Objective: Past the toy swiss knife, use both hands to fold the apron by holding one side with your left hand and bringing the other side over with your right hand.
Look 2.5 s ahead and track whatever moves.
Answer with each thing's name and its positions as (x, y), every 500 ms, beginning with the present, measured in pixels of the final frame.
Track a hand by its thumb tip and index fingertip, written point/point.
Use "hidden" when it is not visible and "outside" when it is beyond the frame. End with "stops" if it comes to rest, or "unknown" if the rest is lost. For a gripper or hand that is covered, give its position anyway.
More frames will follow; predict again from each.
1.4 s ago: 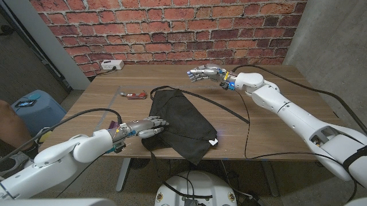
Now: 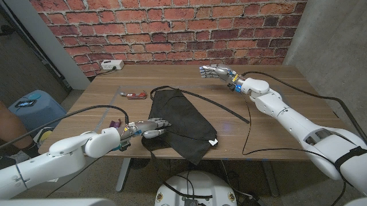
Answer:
right robot hand: (204, 68)/(200, 68) (206, 67)/(202, 68) (210, 67)/(206, 67) (212, 67)/(208, 67) (214, 67)/(210, 66) (217, 67)/(212, 66)

